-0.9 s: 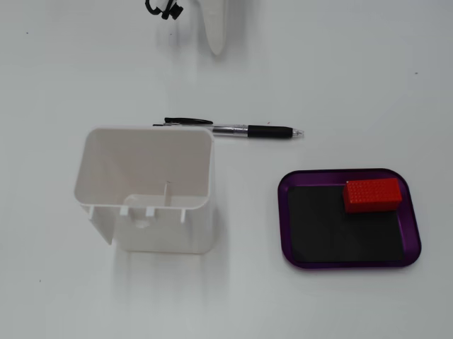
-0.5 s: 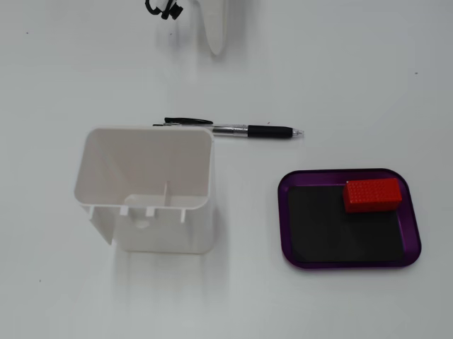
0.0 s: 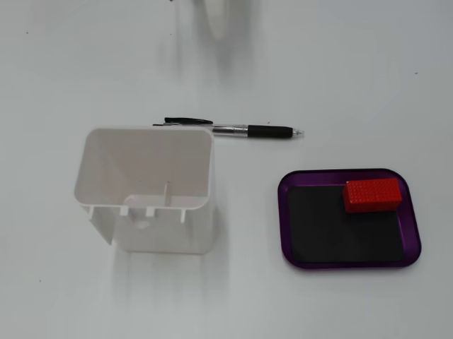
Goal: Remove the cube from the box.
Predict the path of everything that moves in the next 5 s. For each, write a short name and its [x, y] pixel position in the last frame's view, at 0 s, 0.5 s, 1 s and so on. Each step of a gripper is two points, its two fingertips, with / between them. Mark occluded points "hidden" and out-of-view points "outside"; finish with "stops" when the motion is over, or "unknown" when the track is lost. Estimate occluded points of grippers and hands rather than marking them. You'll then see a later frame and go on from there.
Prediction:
red block: [372, 196] [372, 196] [372, 196] [372, 196] [372, 196] [380, 166] [388, 136] [359, 85] [280, 46] [260, 52] [258, 57]
white robot gripper: [219, 38]/[218, 34] [290, 33]/[284, 25] [370, 147]/[334, 108] [373, 223]/[358, 167] [367, 228]/[358, 184] [373, 193]/[363, 156] [379, 158]/[368, 127] [348, 104]/[339, 78] [268, 62]/[266, 41] [251, 66]/[250, 47] [248, 71]/[248, 52]

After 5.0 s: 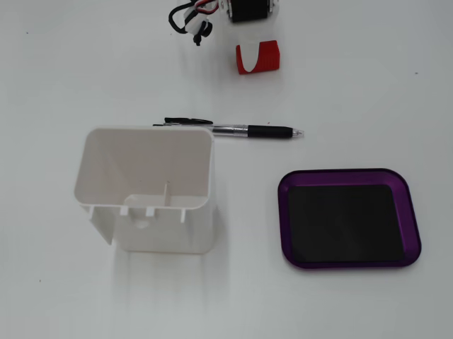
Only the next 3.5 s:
red block: [258, 57] [241, 79] stops
white robot gripper: [248, 71]/[248, 52] [224, 71]/[225, 48] [223, 16]/[223, 4] [210, 69]/[210, 49] [209, 59]/[210, 51] [210, 54]/[211, 50] stops

